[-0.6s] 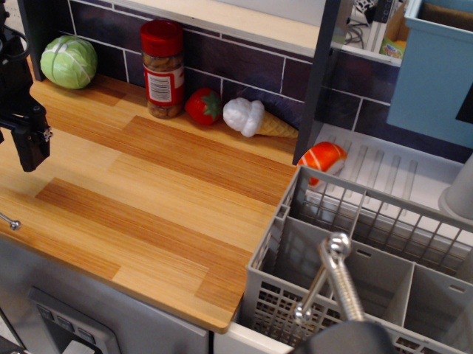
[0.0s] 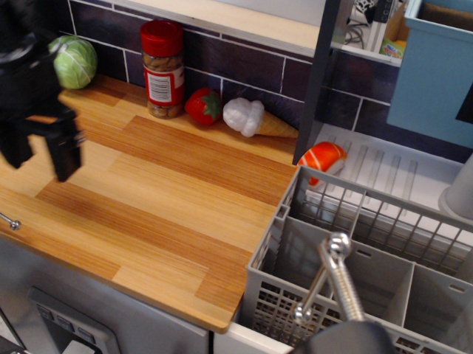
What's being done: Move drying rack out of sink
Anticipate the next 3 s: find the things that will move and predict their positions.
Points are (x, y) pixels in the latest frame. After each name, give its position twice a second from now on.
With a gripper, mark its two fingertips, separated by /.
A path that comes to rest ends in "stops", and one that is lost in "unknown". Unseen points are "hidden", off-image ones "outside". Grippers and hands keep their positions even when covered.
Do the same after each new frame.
gray plastic drying rack: (371, 274) (371, 274) (371, 274) (371, 274) (372, 271) (373, 267) (373, 265)
black robot gripper: (16, 167)/(63, 181) (135, 185)/(195, 198) (240, 232)/(310, 244) (292, 274)/(362, 289) (307, 281)/(360, 293) (321, 279)/(353, 286) (330, 277)/(349, 282)

